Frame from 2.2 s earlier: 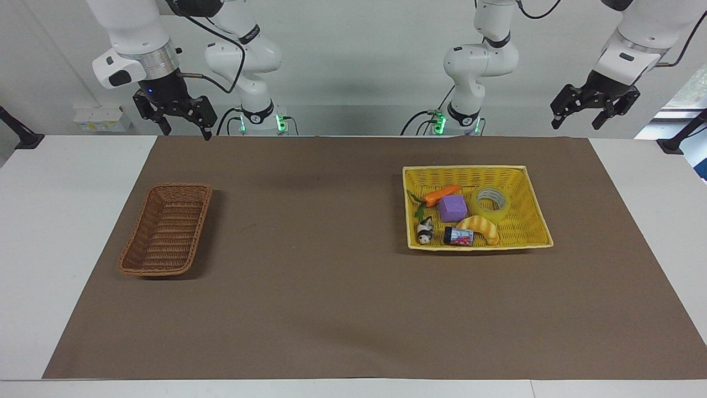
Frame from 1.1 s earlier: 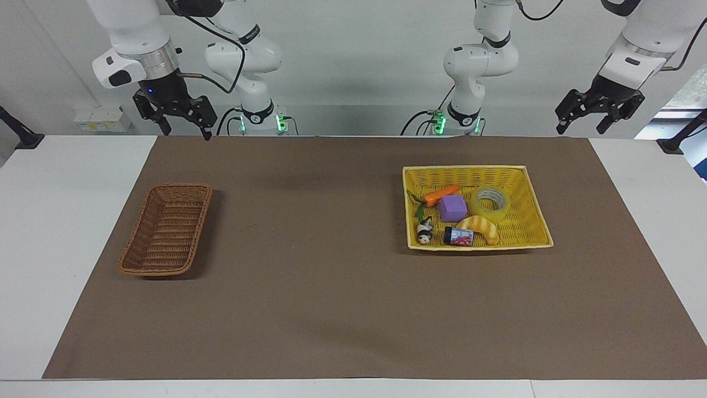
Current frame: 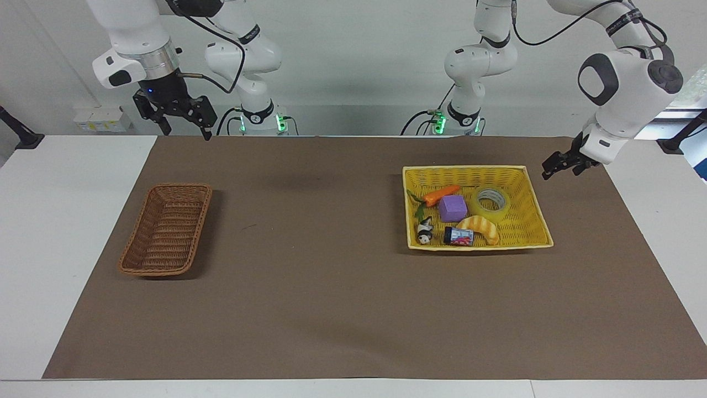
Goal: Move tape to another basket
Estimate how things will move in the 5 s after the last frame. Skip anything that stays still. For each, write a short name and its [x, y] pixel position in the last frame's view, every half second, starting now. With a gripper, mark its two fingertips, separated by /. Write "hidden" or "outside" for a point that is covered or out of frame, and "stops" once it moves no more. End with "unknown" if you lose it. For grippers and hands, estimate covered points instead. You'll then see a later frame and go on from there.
yellow tape roll: [490, 203] [490, 203] [490, 203] [490, 203] [488, 200] [484, 196] [488, 195] [487, 195] [450, 185] [406, 173] [376, 159]
robot's left gripper: [548, 177]/[577, 173] [532, 193]/[557, 187] [511, 196]/[537, 189] [495, 195]/[520, 187] [489, 192]/[498, 190] [493, 189]/[499, 188] [499, 188]/[505, 186] [498, 188]/[505, 187] [464, 180]/[471, 180] [414, 166]/[421, 164] [384, 153]/[391, 153]
robot's right gripper: [170, 132]/[208, 137] [170, 132]/[208, 137] [169, 134]/[209, 135] [169, 135]/[209, 135] [168, 137]/[209, 137] [168, 137]/[209, 137] [170, 138]/[210, 138] [179, 139]/[219, 137] [229, 147]/[264, 136] [278, 153]/[308, 133] [298, 160]/[325, 137]

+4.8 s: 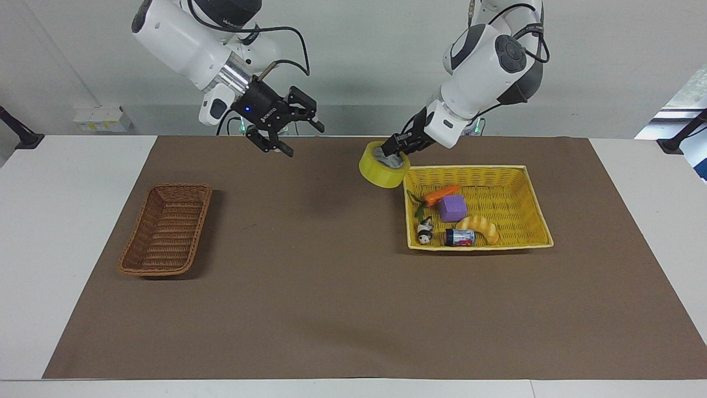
yellow tape roll: [383, 165] [368, 153] [357, 145] [348, 144] [344, 147] [331, 150] [309, 153] [249, 173] [185, 195] [171, 213] [170, 223]
robot's left gripper: [393, 158]/[400, 157] [379, 150]/[386, 150] [368, 142]/[375, 145] [360, 143]/[367, 146] [356, 145]/[363, 148] [346, 141]/[358, 146] [355, 136]/[382, 148] [430, 170]/[455, 172] [500, 189]/[522, 184] [525, 184]/[553, 176] [523, 180]/[551, 170]
robot's right gripper: [293, 153]/[322, 130] [302, 160]/[329, 136] [323, 163]/[346, 137] [322, 153]/[344, 127] [327, 150]/[342, 132] [322, 151]/[333, 141] [304, 160]/[304, 160] [242, 179]/[242, 179] [175, 202]/[175, 202] [164, 219]/[164, 219] [165, 229]/[166, 229]

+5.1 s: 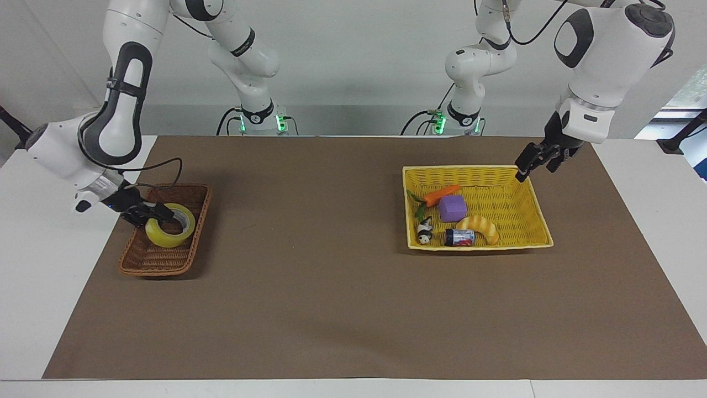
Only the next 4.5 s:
robot's left gripper: [522, 179]/[551, 170] [548, 167]/[578, 160] [544, 146]/[574, 140] [542, 143]/[572, 137] [545, 144]/[575, 137] [546, 144]/[577, 136] stops
robot's right gripper: [165, 229]/[167, 229] [153, 231]/[173, 227] [117, 242]/[149, 238] [138, 230]/[175, 229] [186, 189]/[220, 194] [170, 145]/[207, 149] [169, 126]/[208, 130] [163, 122]/[203, 125] [160, 113]/[200, 115] [160, 115]/[200, 116]

